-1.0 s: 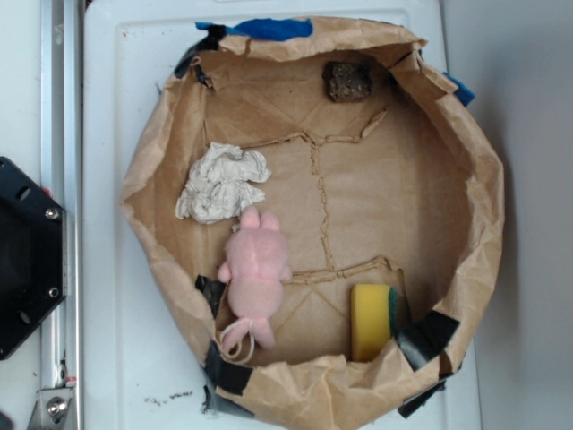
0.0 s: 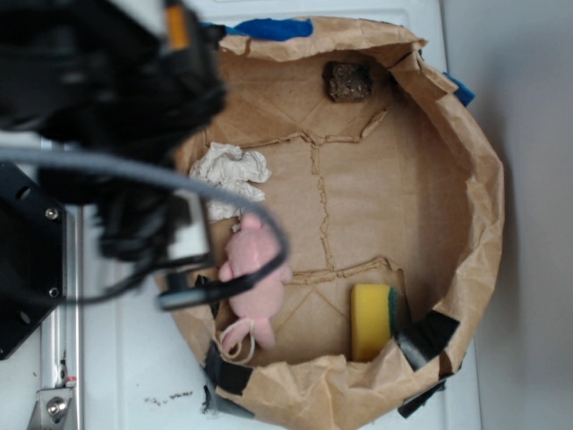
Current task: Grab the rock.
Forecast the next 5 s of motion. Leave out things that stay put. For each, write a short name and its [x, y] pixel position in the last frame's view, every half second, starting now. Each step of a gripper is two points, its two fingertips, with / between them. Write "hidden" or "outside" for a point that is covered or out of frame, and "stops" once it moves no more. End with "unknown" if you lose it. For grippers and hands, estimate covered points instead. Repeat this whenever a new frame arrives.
robot's right gripper: [142, 98]/[160, 231] [294, 78]/[319, 191] [308, 79]/[334, 190] [288, 95]/[325, 192] [317, 128]/[357, 210] [318, 96]/[359, 171] [318, 90]/[358, 165] [312, 93]/[352, 162] [296, 90]/[343, 154] [305, 77]/[353, 140] [315, 66]/[364, 127]

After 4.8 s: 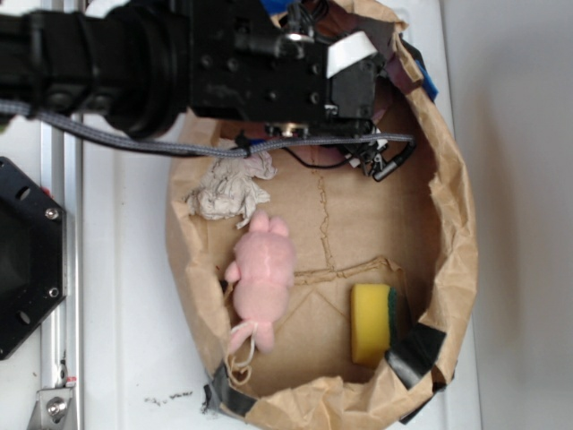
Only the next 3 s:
robot's right gripper: [312, 68]/[361, 129] [318, 58]/[369, 117] [318, 52]/[366, 111] [330, 48]/[378, 104] [340, 53]/[381, 100] [336, 62]/[375, 114] [344, 107]/[369, 177]

